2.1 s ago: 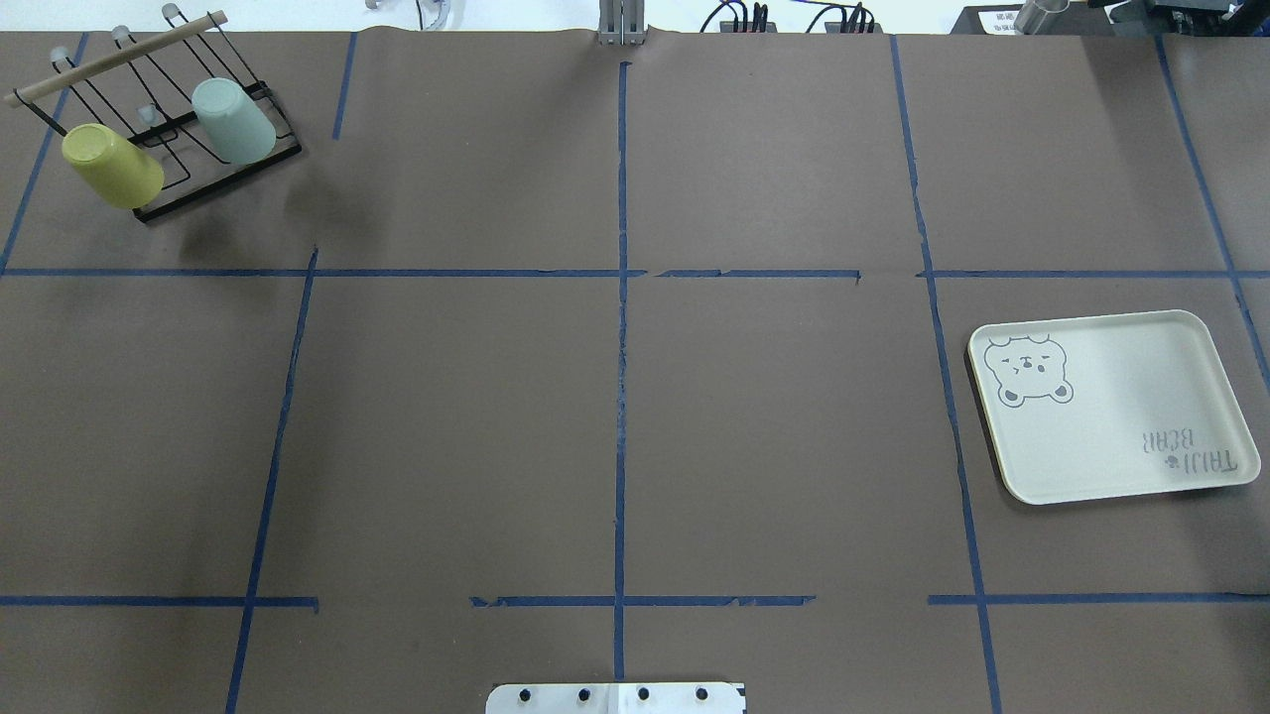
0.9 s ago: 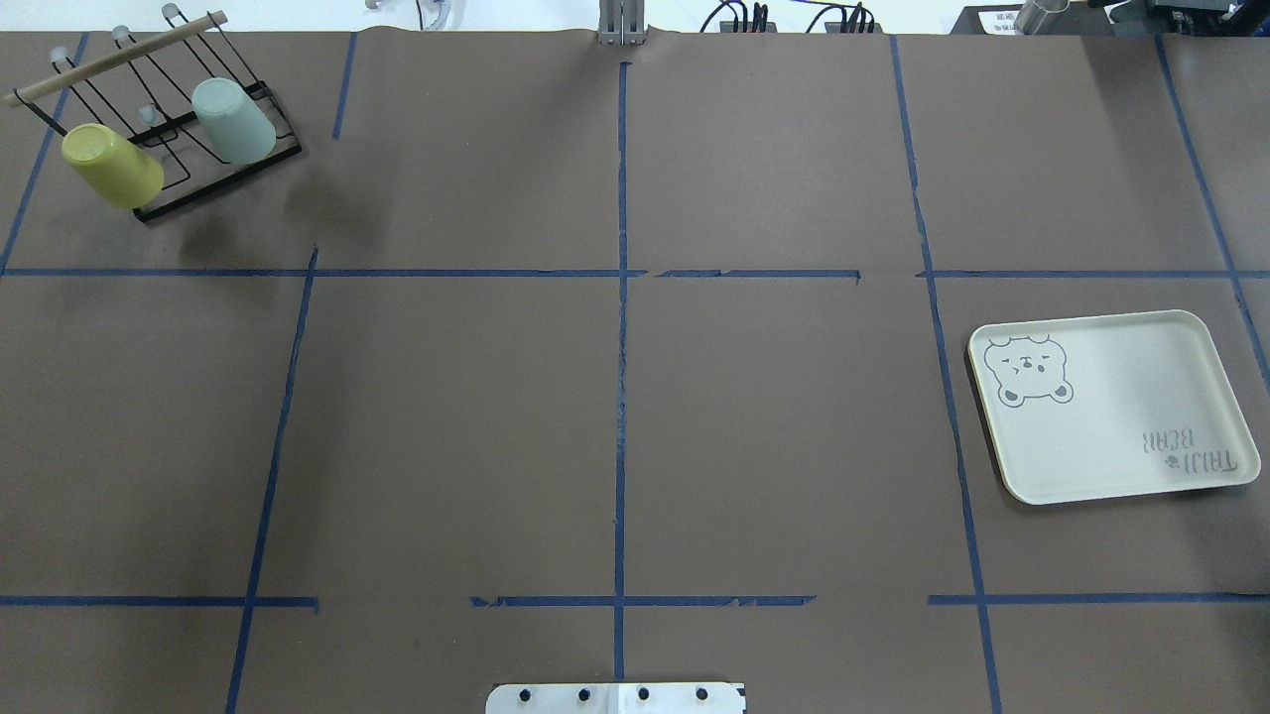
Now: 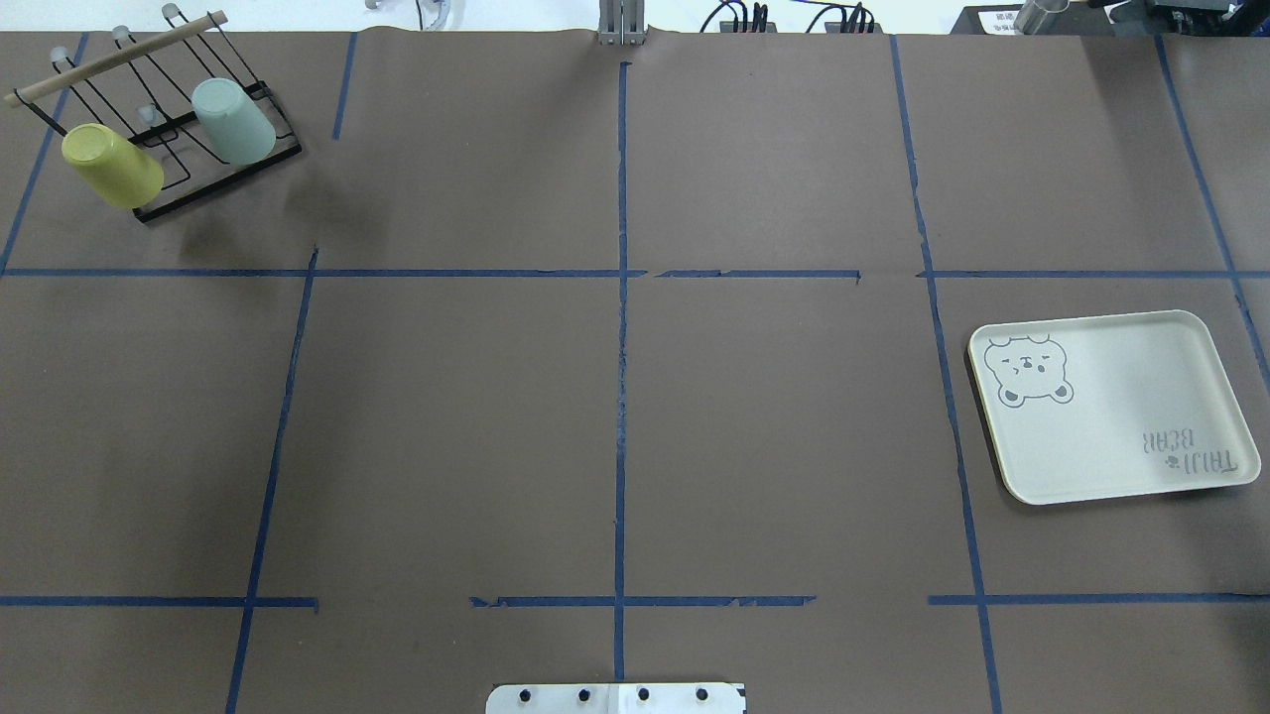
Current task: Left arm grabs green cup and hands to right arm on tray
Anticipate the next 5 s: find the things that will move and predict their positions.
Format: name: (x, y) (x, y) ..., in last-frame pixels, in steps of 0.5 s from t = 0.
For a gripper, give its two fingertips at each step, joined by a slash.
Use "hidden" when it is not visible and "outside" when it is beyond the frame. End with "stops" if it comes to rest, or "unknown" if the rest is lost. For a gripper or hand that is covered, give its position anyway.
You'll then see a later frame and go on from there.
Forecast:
pale green cup: (234, 121) (234, 121) (234, 121) (234, 121) (234, 121) (234, 121) (236, 116) (202, 61) (261, 93) (425, 203) (590, 302)
robot's left gripper: outside outside/(70, 168) (143, 111)/(225, 100) (170, 100)/(251, 93) (186, 100)/(263, 94) (199, 118)/(273, 114) (213, 119)/(268, 116) (178, 52)/(238, 48) (213, 75)/(276, 62) (401, 210)/(455, 182) (567, 319)/(610, 271)
robot's right gripper: outside outside outside outside outside outside outside outside outside (1180, 361)/(1238, 345) (1071, 346)/(1121, 344)

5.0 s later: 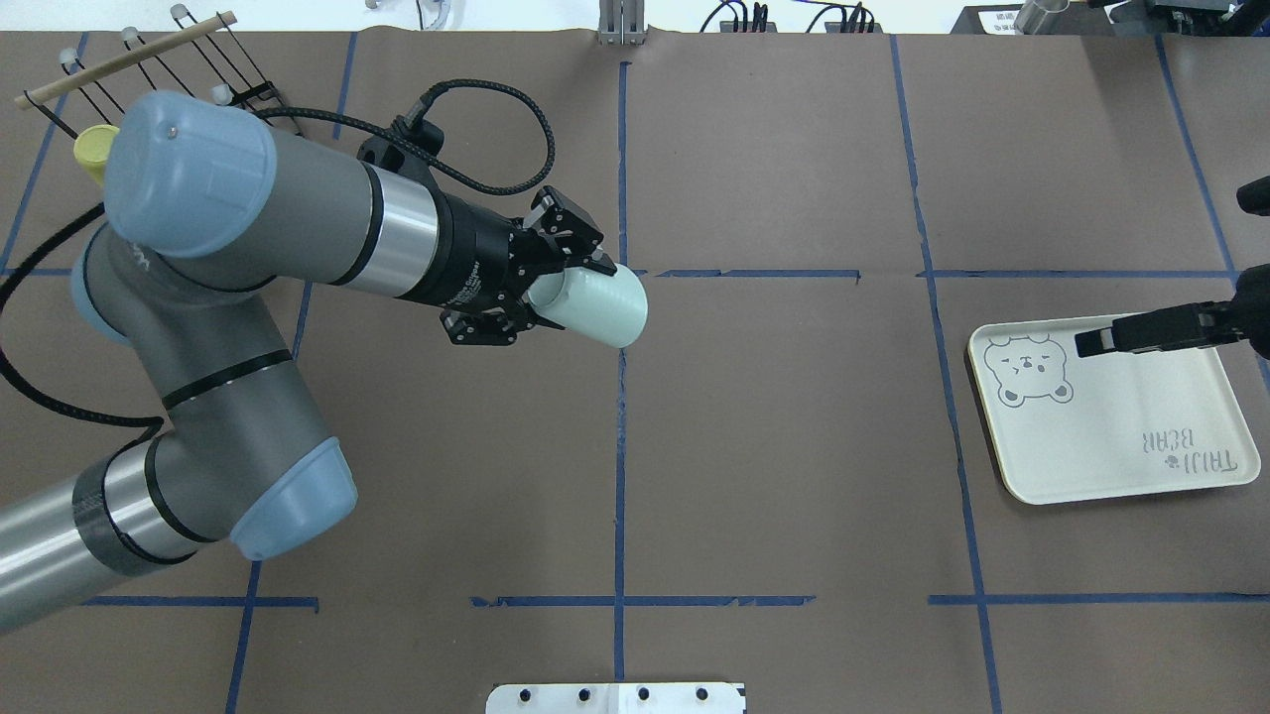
pale green cup: (589, 301) (637, 325) (626, 320) (610, 319) (610, 328) (616, 338) (626, 347) (632, 358) (638, 368) stops
robot's left gripper: (565, 318)/(608, 271) (621, 354)/(653, 295) (619, 348)/(634, 279) (614, 351)/(615, 275) (618, 369)/(614, 286) (627, 380)/(623, 297) (636, 387)/(632, 303) (645, 396)/(641, 312) (648, 404)/(644, 320) (648, 406)/(644, 321) (634, 416)/(625, 297)
robot's right gripper: (1073, 347)/(1124, 344) (948, 336)/(978, 371) (831, 319)/(854, 379) (733, 331)/(746, 409) (714, 290)/(720, 374) (701, 249)/(706, 335) (690, 248)/(698, 334) (668, 255)/(678, 342) (641, 286)/(654, 357) (624, 327)/(629, 349) (622, 347)/(622, 349)

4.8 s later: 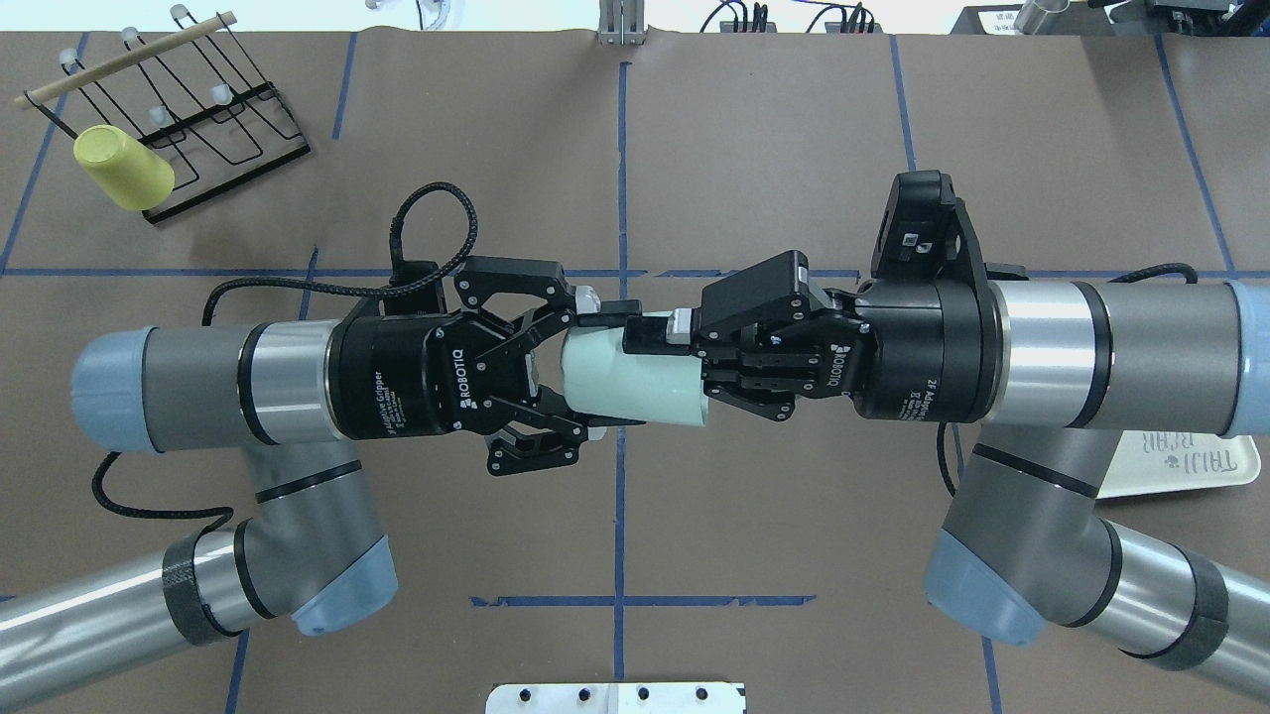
pale green cup: (635, 373) (638, 385) (718, 386) (818, 370) (951, 324) (1068, 304) (1116, 325) (1164, 346) (1144, 362) (1123, 370) (1115, 377)
robot's left gripper: (641, 410)/(635, 310) (629, 411)/(619, 291) (618, 400)/(608, 285) (599, 400)/(590, 292) (590, 379)/(582, 279) (575, 353)/(587, 273) (537, 337)/(571, 278) (528, 329)/(565, 272) (527, 327)/(564, 270) (515, 315)/(554, 258) (452, 308)/(514, 270)
robot's right gripper: (622, 344)/(623, 347) (626, 353)/(626, 356) (691, 366)/(691, 368) (823, 347)/(823, 349) (949, 297)/(948, 299) (1075, 274)/(1076, 275) (1113, 314)/(1114, 314) (1132, 354)/(1135, 353) (1106, 365)/(1109, 364) (1083, 378)/(1086, 378) (1061, 372)/(1112, 360)

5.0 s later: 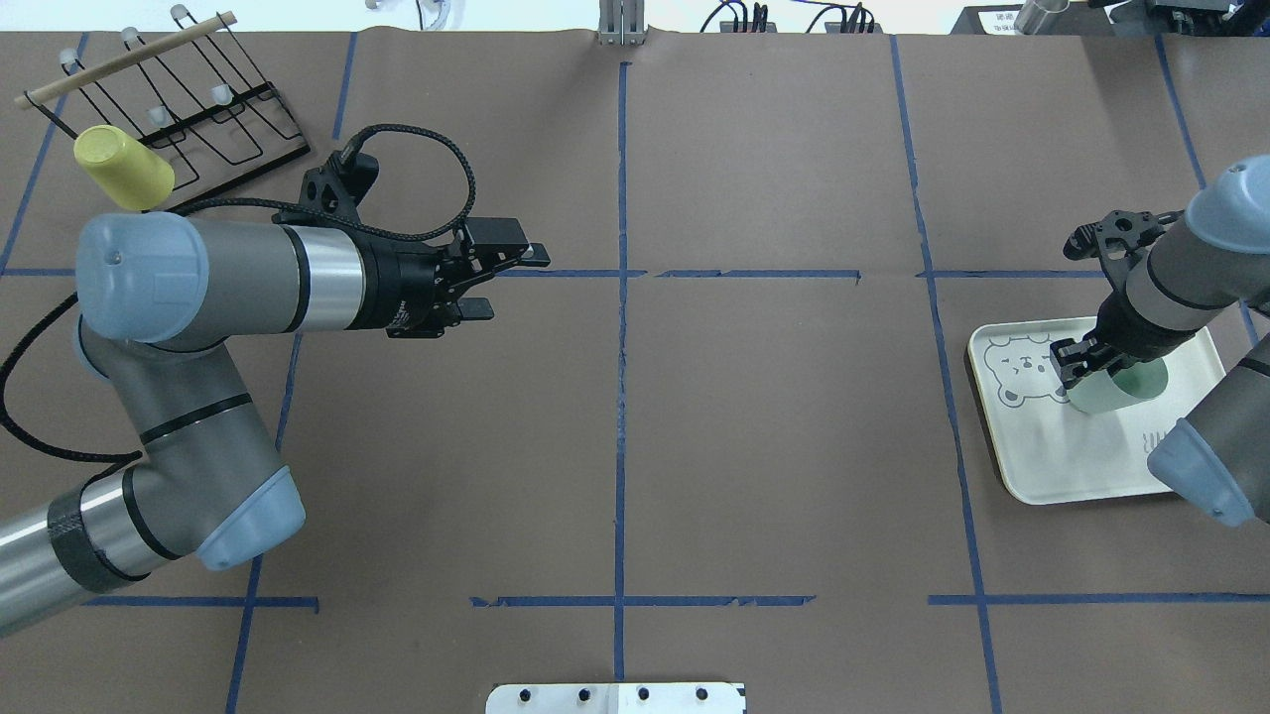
robot's left gripper: (454, 308)/(516, 269) (281, 320)/(366, 317) (81, 288)/(170, 312) outside outside outside outside outside outside outside outside
robot's right gripper: (1061, 372)/(1111, 360) (1147, 314)/(1235, 303) outside outside outside outside outside outside outside outside outside

